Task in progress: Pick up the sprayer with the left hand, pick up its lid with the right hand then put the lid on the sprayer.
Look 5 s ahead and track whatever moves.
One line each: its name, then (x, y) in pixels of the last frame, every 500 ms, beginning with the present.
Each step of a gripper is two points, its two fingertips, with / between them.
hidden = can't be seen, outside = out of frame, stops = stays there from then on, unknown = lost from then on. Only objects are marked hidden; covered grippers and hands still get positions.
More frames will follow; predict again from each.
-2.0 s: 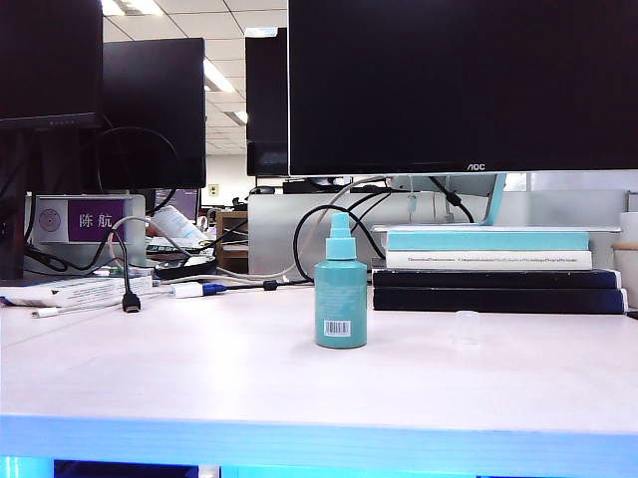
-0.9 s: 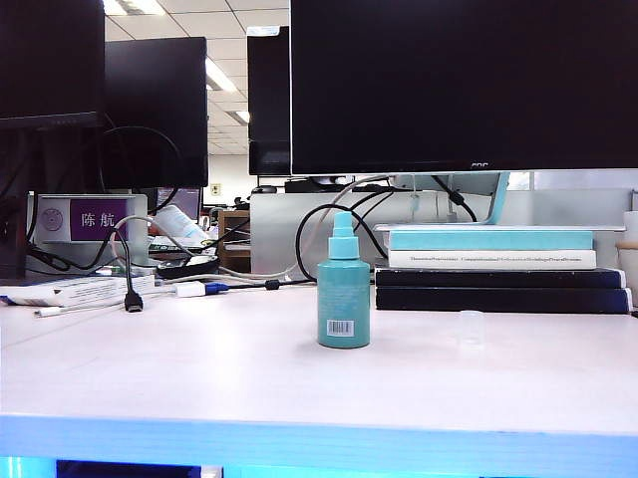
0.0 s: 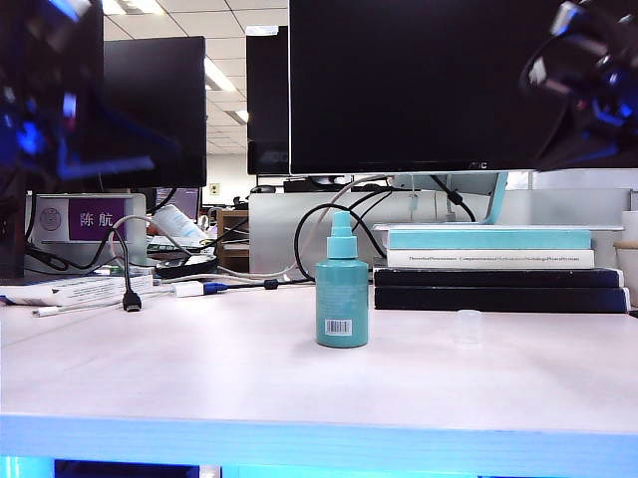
teal spray bottle: (342, 284) (342, 284) (342, 284) (342, 284) (342, 284) (344, 285) (345, 285) (347, 285) (356, 286) (379, 291) (381, 291)
clear plastic lid: (469, 328) (469, 328) (469, 328) (469, 328) (469, 327) (475, 320) (453, 261) (417, 205) (388, 173) (391, 189) (395, 196)
robot's left gripper: (152, 155)/(177, 146) (223, 220)/(235, 218) (288, 248)/(296, 246) (315, 268)/(329, 269) (342, 275)/(358, 278) (347, 293)/(362, 297) (345, 294)/(360, 298) (350, 296)/(361, 299) (364, 294)/(372, 297) (381, 308)/(390, 315) (382, 307)/(390, 314)
robot's right gripper: (538, 167)/(539, 167) (491, 211)/(528, 222) (475, 260)/(514, 273) (466, 301)/(507, 302) (461, 330)/(499, 332) (467, 333)/(481, 334) (447, 296)/(460, 299) (404, 166)/(414, 176) (364, 161)/(374, 176) (374, 187)/(385, 198) (379, 196)/(390, 207)

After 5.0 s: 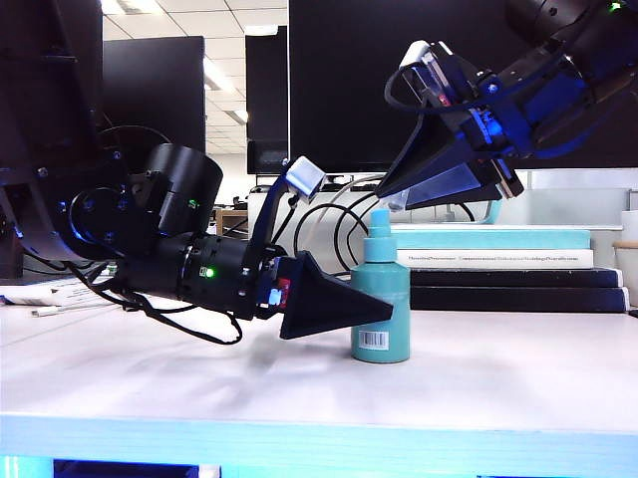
clear plastic lid: (395, 196) (384, 206) (383, 219) stops
robot's left gripper: (382, 307)/(390, 314) (384, 307)/(392, 314) (384, 307)/(393, 314) (377, 316)/(393, 323) (352, 242)/(374, 240) (151, 221)/(191, 232) (8, 104)/(64, 99) outside outside outside outside
robot's right gripper: (379, 196)/(390, 207) (371, 205)/(382, 214) (373, 221)/(402, 240) (364, 186)/(412, 220) (453, 125)/(505, 156) (501, 93)/(565, 119) (601, 35)/outside outside outside outside outside

